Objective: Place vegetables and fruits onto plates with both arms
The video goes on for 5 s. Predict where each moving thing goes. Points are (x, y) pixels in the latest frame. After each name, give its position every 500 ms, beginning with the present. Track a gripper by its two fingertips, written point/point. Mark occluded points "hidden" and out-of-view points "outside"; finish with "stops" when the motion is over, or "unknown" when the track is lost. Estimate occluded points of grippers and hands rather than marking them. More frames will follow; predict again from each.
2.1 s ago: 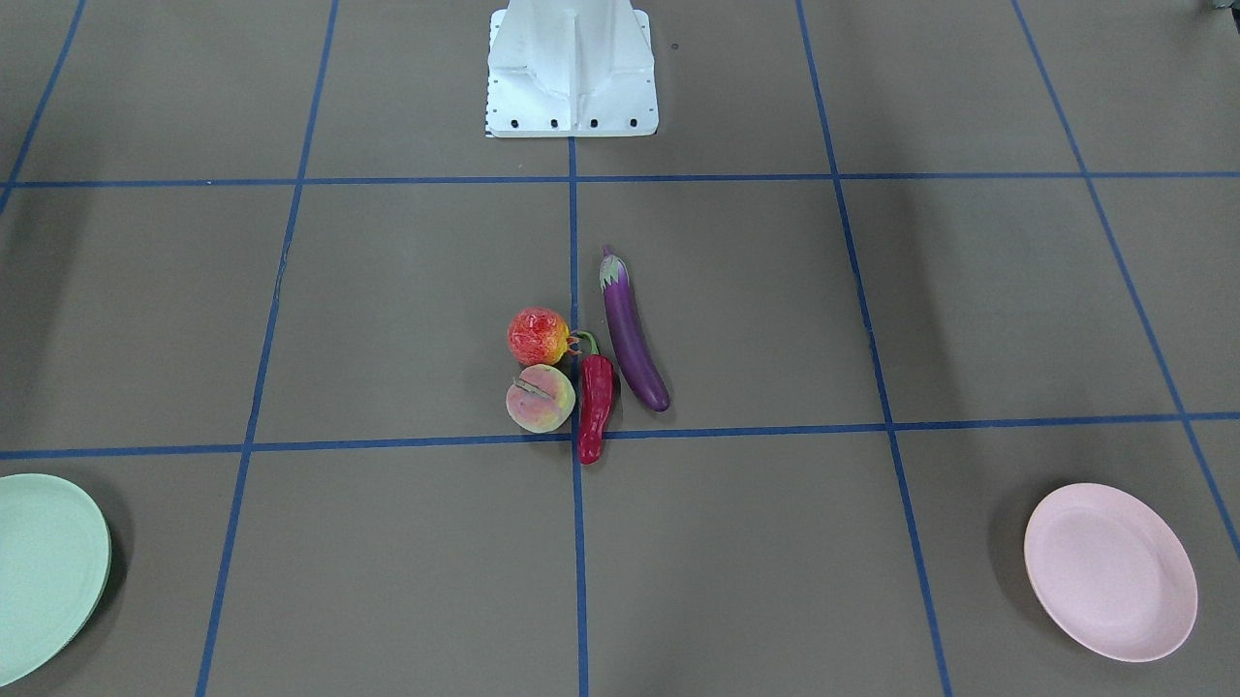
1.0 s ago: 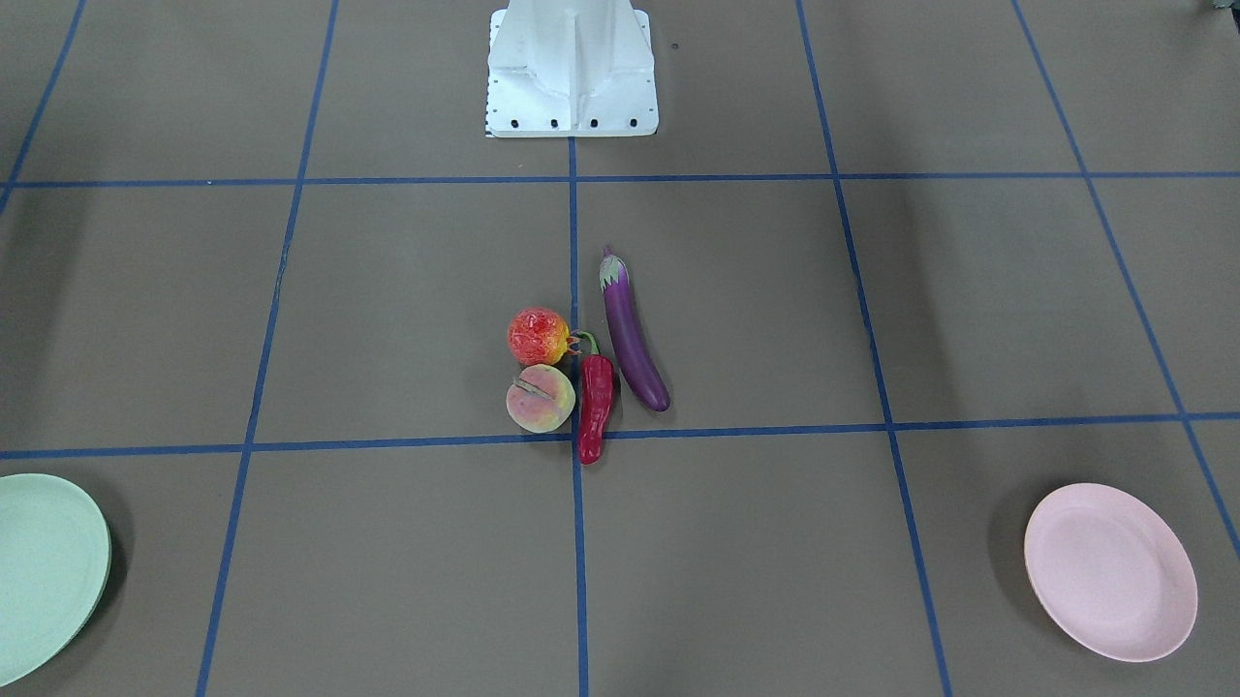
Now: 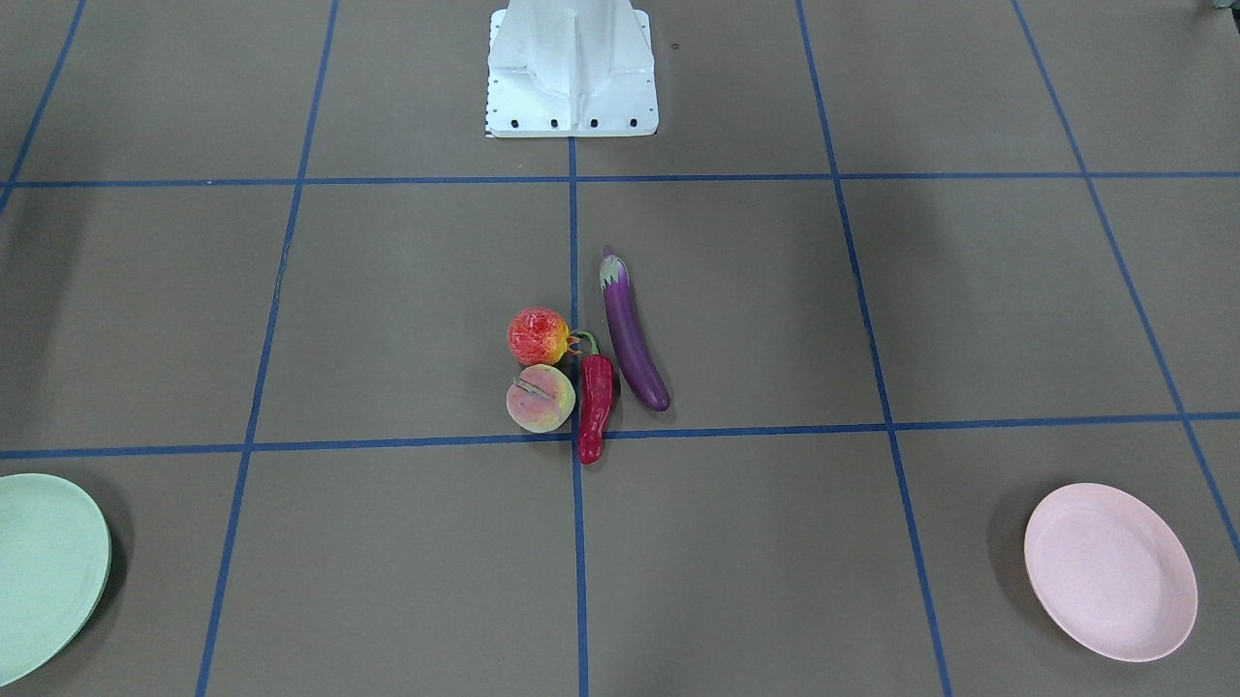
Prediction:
purple eggplant: (632, 335) (632, 335) (632, 335) (632, 335) (632, 335) (632, 335) (633, 336) (639, 344) (645, 352) (692, 370) (793, 401)
robot's left gripper: outside outside/(1213, 251) (1145, 299)/(1057, 284) (897, 281)/(818, 273) (754, 270)/(678, 268) (686, 300)/(616, 300) (659, 315)/(593, 318) (641, 318)/(588, 320) (629, 323)/(604, 325) (672, 336)/(646, 340) (748, 358)/(720, 362)
robot's right gripper: outside outside outside outside outside outside outside outside (39, 333)/outside (180, 346)/(96, 352) (352, 347)/(270, 346)

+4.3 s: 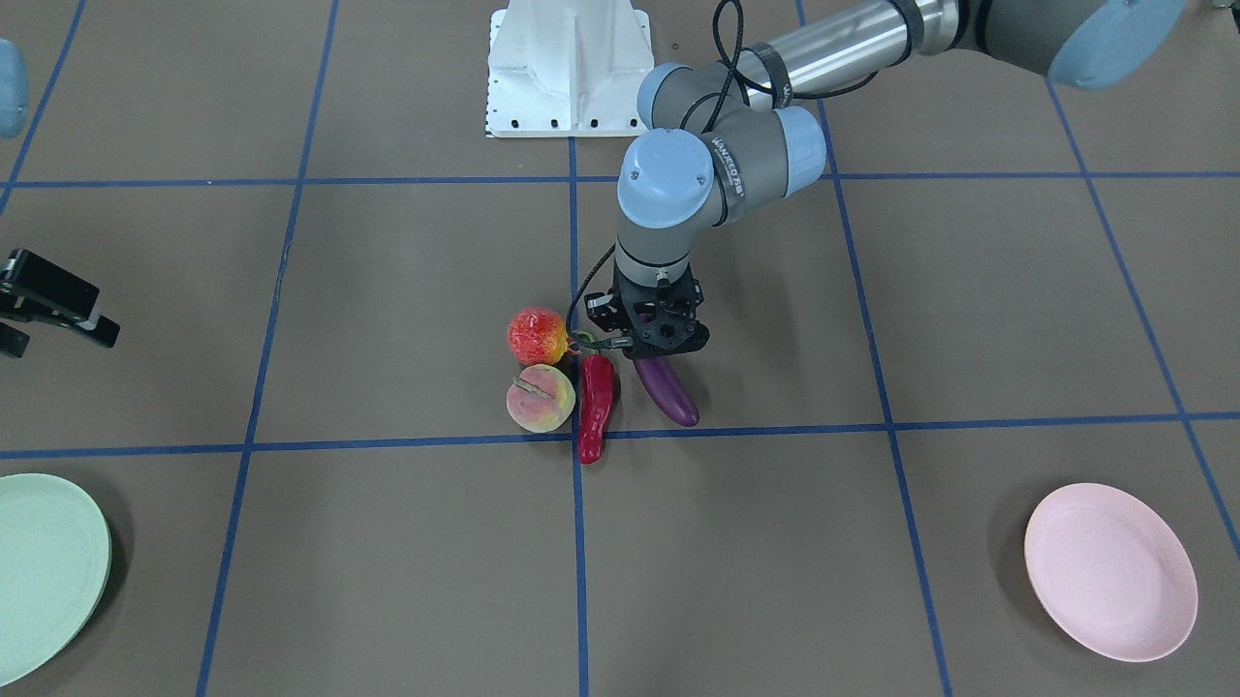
purple eggplant: (649, 356) (750, 388) (851, 420) (937, 446) (979, 458) (1021, 469) (1058, 479) (1068, 482) (1079, 484) (1101, 489) (1138, 496)
robot's left gripper: (646, 332)/(621, 335) (709, 342)/(682, 346) (817, 385)/(787, 388) (947, 417)/(915, 419) (1013, 436)/(980, 437) (1033, 442)/(999, 443) (1049, 447)/(1015, 447) (1056, 448)/(1022, 448) (1066, 450)/(1031, 450) (1080, 452)/(1044, 452) (1123, 458)/(1087, 457)
robot's right gripper: (109, 339)/(25, 350) (288, 347)/(205, 348) (417, 351)/(336, 350) (506, 365)/(425, 365) (554, 340)/(479, 342) (570, 332)/(500, 333) (571, 332)/(502, 333) (568, 335)/(499, 336) (565, 337)/(497, 337) (564, 337)/(503, 337) (576, 326)/(520, 327)

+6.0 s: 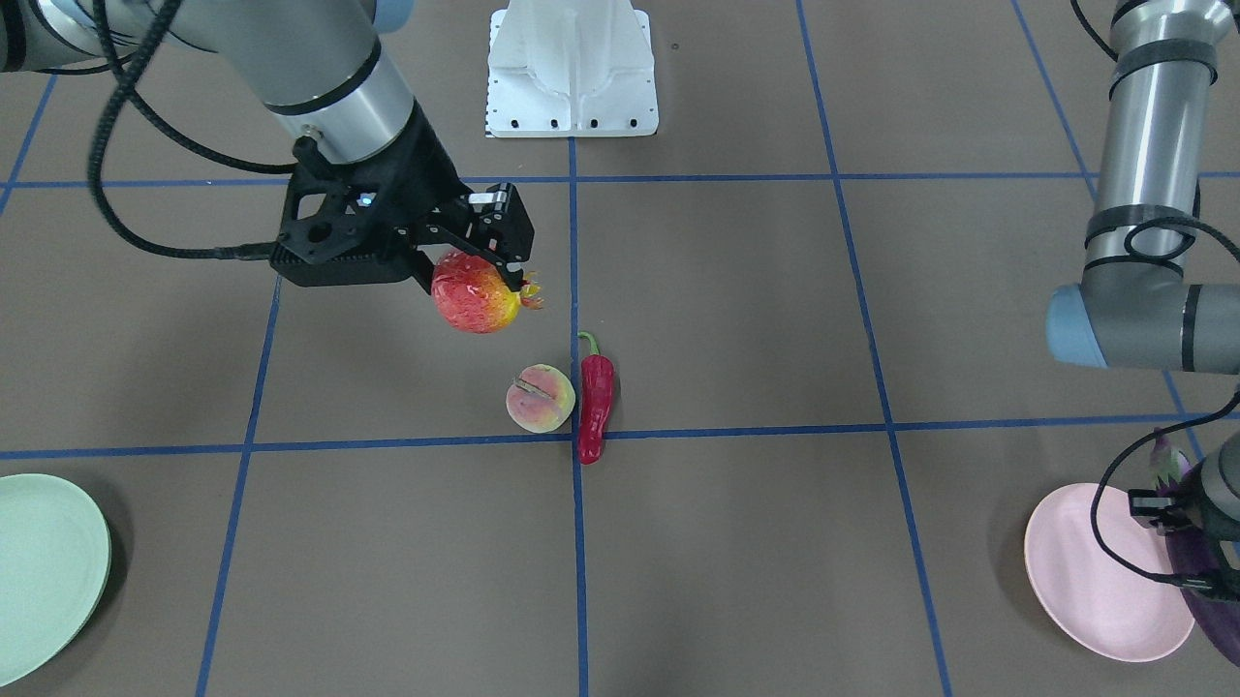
purple eggplant: (1197, 558) (1170, 554) (1143, 550) (1125, 542) (1115, 532) (1106, 525) stops
red-yellow pomegranate: (477, 292) (412, 329) (348, 366) (244, 442) (113, 542) (10, 618) (20, 592) (31, 566) (38, 551) stops
robot's left gripper: (1196, 531)/(1160, 527) (1158, 522)/(1124, 517) (1162, 517)/(1127, 512) (1210, 525)/(1117, 512) (1236, 540)/(1130, 528) (1145, 530)/(1040, 520) (1039, 516)/(941, 511) (1019, 514)/(921, 510) (1001, 510)/(904, 507) (892, 482)/(801, 482) (821, 465)/(732, 458)
robot's right gripper: (511, 283)/(438, 287) (444, 316)/(367, 317) (389, 355)/(309, 353) (315, 419)/(225, 420) (147, 540)/(43, 554) (27, 603)/outside (39, 567)/outside (75, 540)/(2, 559) (65, 537)/outside (36, 540)/outside outside

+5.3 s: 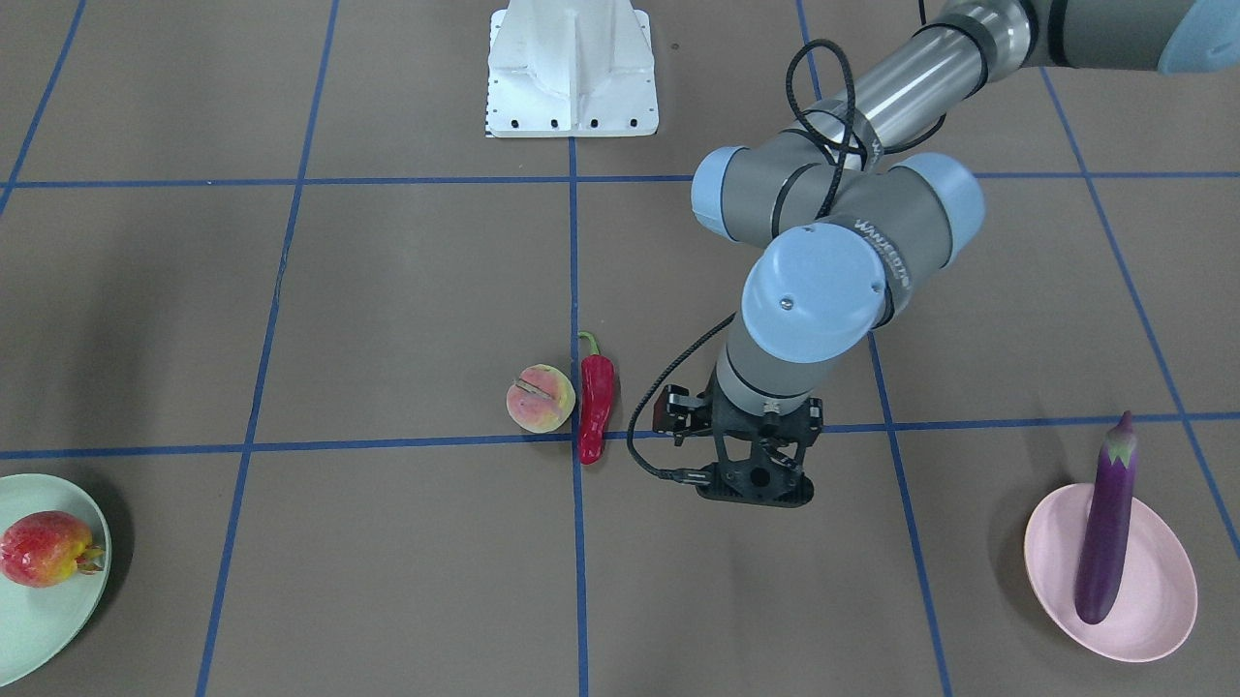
red chili pepper: (595, 401) (595, 401) (595, 401) (595, 401) (595, 401) (594, 401) (592, 402) (598, 409) (655, 456) (781, 506) (907, 554)
robot's left gripper: (763, 448)/(680, 439) (700, 423)/(625, 410) (667, 392)/(600, 377) (647, 377)/(592, 363) (634, 364)/(580, 350) (632, 371)/(579, 357) (629, 384)/(577, 371) (614, 388)/(587, 384) (668, 438)/(638, 436) (784, 489)/(751, 488) (913, 519)/(878, 519)
robot's right gripper: outside outside outside outside (17, 372)/outside (24, 370)/outside (26, 371)/outside (33, 369)/outside (130, 333)/(33, 348) (291, 298)/(199, 309) (429, 319)/(346, 325)

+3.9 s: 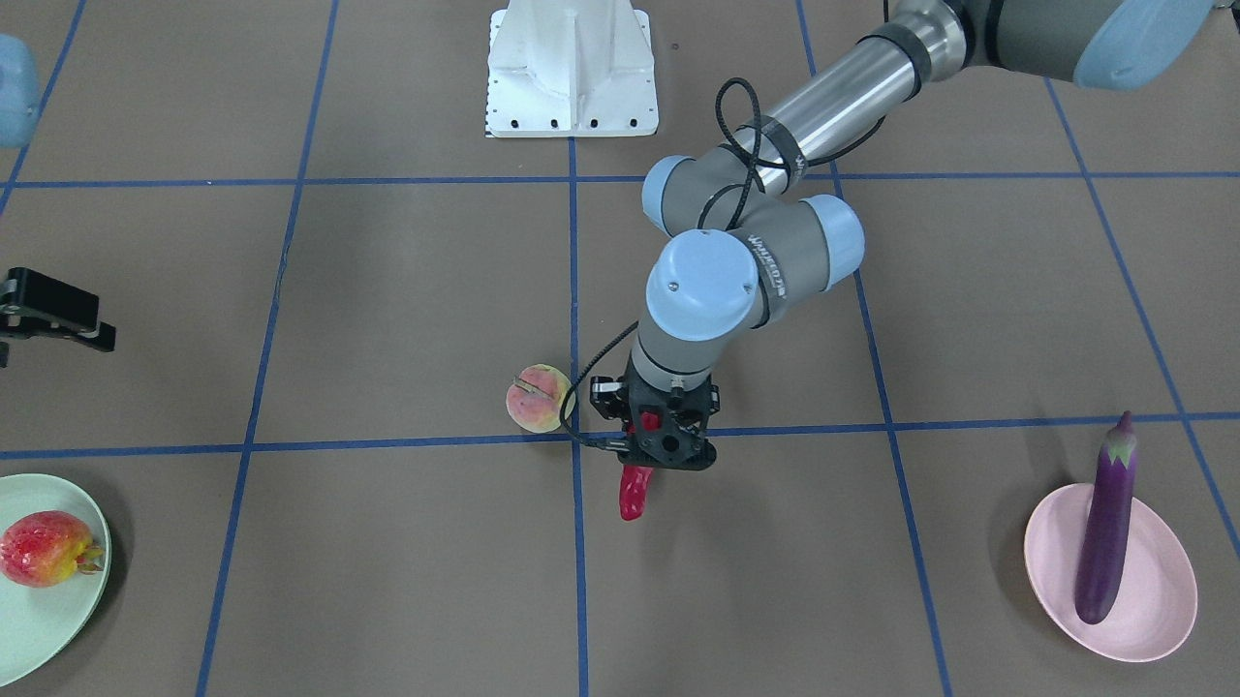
red chili pepper: (641, 451) (767, 501) (894, 551) (999, 563) (1065, 568) (1078, 568) (1089, 569) (1089, 564) (1089, 560) (1089, 555) (1094, 546)
pink-green peach: (541, 399) (541, 399) (541, 399) (541, 399) (541, 399) (541, 399) (540, 400) (536, 404) (532, 408) (527, 414) (506, 429)
robot's left gripper: (657, 430)/(627, 428) (770, 484)/(737, 484) (901, 516)/(866, 517) (1011, 530)/(975, 530) (1080, 534)/(1042, 532) (1098, 535)/(1059, 533) (1099, 535)/(1061, 534) (1099, 535)/(1061, 533) (1098, 534)/(1060, 532) (1096, 520)/(1059, 519) (1075, 499)/(1040, 497)
robot's right gripper: (114, 339)/(16, 355) (272, 299)/(180, 309) (418, 315)/(336, 322) (495, 353)/(416, 356) (546, 385)/(470, 390) (566, 396)/(493, 403) (577, 394)/(505, 403) (575, 398)/(504, 407) (570, 400)/(508, 408) (559, 412)/(493, 420) (532, 434)/(459, 442)

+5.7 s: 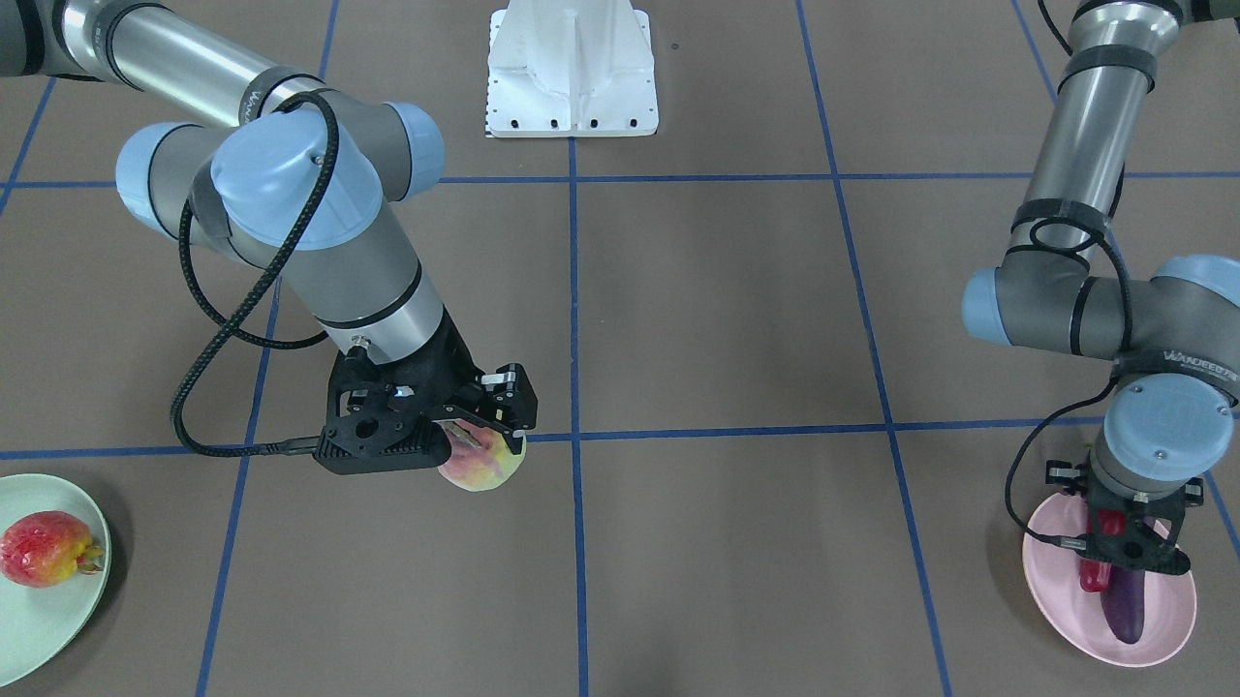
pink-green peach: (479, 449) (348, 493) (254, 525) hidden hidden hidden hidden hidden hidden hidden hidden
robot's left gripper: (1123, 502)/(1087, 497) (1147, 514)/(1068, 502) (1128, 529)/(1037, 514) (1056, 528)/(966, 515) (1039, 524)/(949, 511) (1035, 524)/(945, 511) (1033, 527)/(941, 513) (1046, 528)/(952, 513) (1101, 493)/(1003, 480) outside/(1148, 408) outside
robot's right gripper: (513, 446)/(437, 453) (445, 467)/(362, 476) (221, 542)/(121, 564) (20, 586)/outside outside outside outside outside outside outside outside

